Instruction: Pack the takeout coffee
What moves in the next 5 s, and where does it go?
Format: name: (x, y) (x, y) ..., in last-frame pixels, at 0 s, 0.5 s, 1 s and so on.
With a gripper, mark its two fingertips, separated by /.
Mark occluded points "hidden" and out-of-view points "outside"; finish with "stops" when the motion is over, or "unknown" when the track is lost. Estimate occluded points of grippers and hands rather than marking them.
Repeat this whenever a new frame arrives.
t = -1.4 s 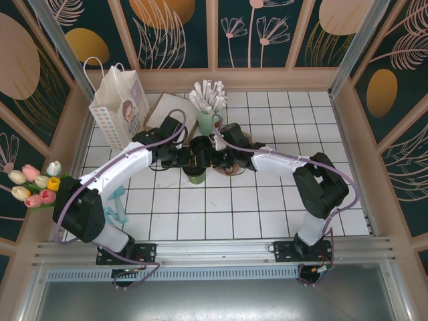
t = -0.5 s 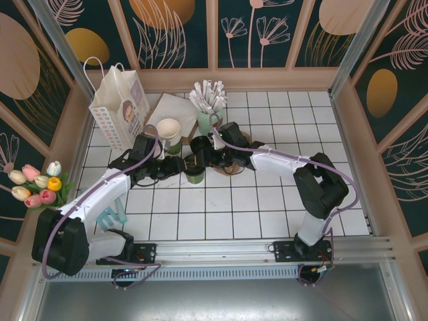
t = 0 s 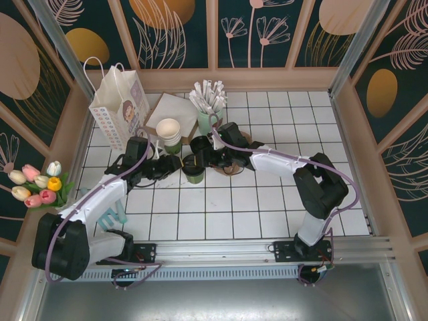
green coffee cup with black lid: (195, 170) (195, 170) (195, 170) (195, 170) (194, 170) (194, 169) (194, 169) (194, 169) (194, 169) (219, 146) (250, 118)
robot's left gripper: (178, 168)/(182, 165) (180, 169)/(183, 167) (182, 170)/(183, 169) (176, 167)/(181, 164) (157, 170)/(175, 159) (155, 176)/(173, 164) (156, 176)/(174, 163) (157, 176)/(175, 164) (157, 176)/(175, 164) (142, 162)/(162, 150) (128, 161)/(149, 147)
robot's right gripper: (196, 163)/(204, 163) (196, 163)/(204, 163) (196, 163)/(203, 164) (195, 162)/(204, 162) (194, 162)/(207, 162) (190, 162)/(208, 161) (186, 164)/(204, 162) (183, 167)/(202, 164) (185, 167)/(200, 163) (204, 146)/(218, 145) (243, 113)/(257, 115)

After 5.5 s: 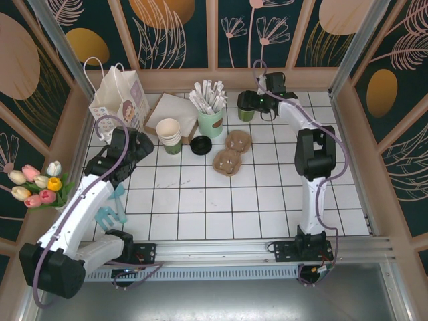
printed paper bag with handles: (121, 110) (121, 110) (121, 110) (121, 110) (121, 110) (121, 110) (121, 110) (119, 127) (126, 135) (135, 144) (149, 153)
robot's left gripper: (123, 158)/(144, 143) (124, 159)/(145, 144) (124, 155)/(145, 140) (110, 122)/(130, 103) (92, 108)/(103, 82) (105, 112)/(110, 95) (109, 112)/(109, 111) (92, 120)/(93, 120) (91, 126)/(91, 125) (103, 132)/(103, 132) (125, 148)/(125, 148)
robot's right gripper: (240, 101)/(253, 105) (235, 102)/(249, 105) (235, 100)/(251, 105) (239, 95)/(258, 99) (246, 98)/(269, 100) (248, 102)/(271, 105) (249, 103)/(273, 105) (248, 104)/(271, 105) (244, 108)/(267, 109) (238, 123)/(259, 122) (233, 136)/(252, 130)

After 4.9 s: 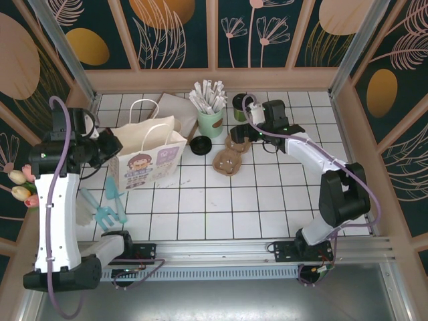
printed paper bag with handles: (146, 152) (159, 153) (171, 154) (183, 155) (195, 153) (208, 150) (214, 148) stops
brown pulp cup carrier: (232, 152) (232, 152) (232, 152) (236, 151) (255, 146) (270, 140) (274, 133) (274, 127) (274, 115) (265, 99) (244, 95)
robot's left gripper: (119, 146)/(119, 146) (144, 149)/(144, 149) (151, 153)/(151, 152) (155, 154)/(155, 153) (170, 154)/(170, 154) (191, 147)/(193, 146) (179, 143)/(198, 139) (167, 120)/(190, 121) (183, 95)/(205, 97) (204, 92)/(213, 94) (209, 96)/(209, 96)
robot's right gripper: (233, 133)/(252, 128) (232, 143)/(248, 134) (230, 153)/(240, 142) (231, 157)/(237, 150) (251, 150)/(255, 149) (274, 140)/(278, 140) (278, 134)/(283, 135) (277, 126)/(282, 127) (275, 113)/(281, 114) (269, 97)/(275, 98) (240, 85)/(245, 85)

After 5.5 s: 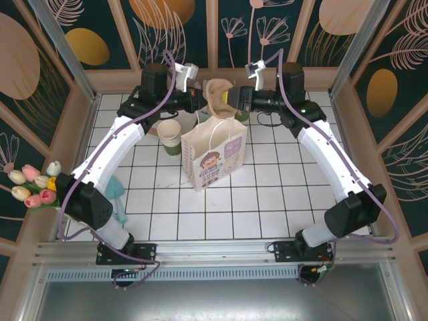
brown pulp cup carrier: (227, 100) (221, 106) (217, 115) (215, 120) (214, 125) (216, 127) stops
robot's left gripper: (210, 96)/(210, 97) (211, 97)/(211, 97) (210, 97)/(211, 97) (210, 97)/(210, 97) (205, 94)/(206, 94) (178, 93)/(197, 101) (181, 115)/(194, 133) (194, 117)/(200, 134) (201, 112)/(205, 130) (204, 120)/(205, 130) (202, 131)/(202, 131)
robot's right gripper: (222, 98)/(225, 98) (217, 107)/(219, 108) (214, 115)/(217, 116) (210, 120)/(214, 121) (211, 125)/(216, 126) (216, 131)/(220, 133) stops

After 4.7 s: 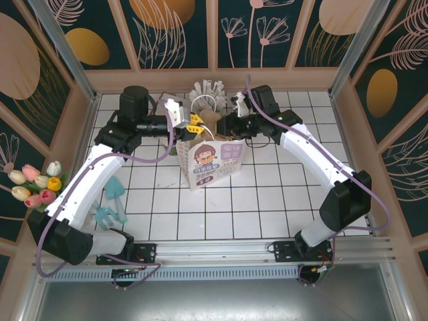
brown pulp cup carrier: (217, 126) (217, 126) (217, 125) (214, 130) (212, 134) (214, 139) (215, 140) (215, 140) (215, 140) (215, 145) (213, 145)
robot's left gripper: (203, 124)/(203, 129) (201, 133)/(201, 133) (202, 142)/(202, 142) (200, 141)/(200, 141) (204, 138)/(205, 142) (188, 110)/(199, 140) (185, 85)/(205, 97) (198, 101)/(199, 101) (187, 97)/(187, 97) (189, 93)/(190, 93) (192, 91)/(194, 91)
robot's right gripper: (215, 131)/(220, 132) (215, 130)/(220, 132) (217, 127)/(222, 129) (215, 131)/(221, 132) (210, 132)/(216, 133) (214, 138)/(220, 137) (218, 141)/(224, 138) (218, 139)/(224, 137) (217, 139)/(223, 136) (218, 146)/(223, 143) (216, 151)/(221, 148)

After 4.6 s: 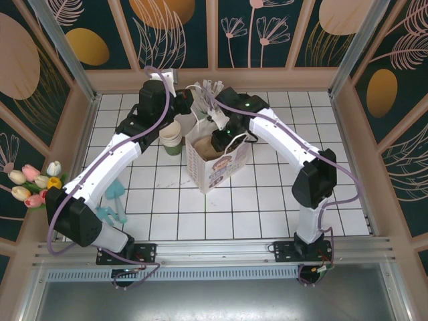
printed paper bag with handles: (217, 151) (215, 148) (214, 145) (213, 143) (213, 142) (215, 142) stops
robot's left gripper: (189, 92)/(189, 92) (192, 93)/(199, 93) (182, 106)/(196, 120) (219, 138)/(221, 144) (222, 153)/(222, 153) (221, 152)/(221, 152) (213, 137)/(217, 156) (175, 121)/(198, 130) (175, 125)/(196, 121) (180, 128)/(198, 124) (185, 129)/(195, 126)
robot's right gripper: (217, 149)/(223, 146) (214, 149)/(220, 147) (210, 142)/(216, 140) (207, 139)/(212, 139) (202, 135)/(208, 137) (204, 138)/(211, 140) (208, 139)/(220, 140) (206, 137)/(219, 137) (200, 133)/(223, 132) (206, 135)/(230, 133) (206, 134)/(230, 131)

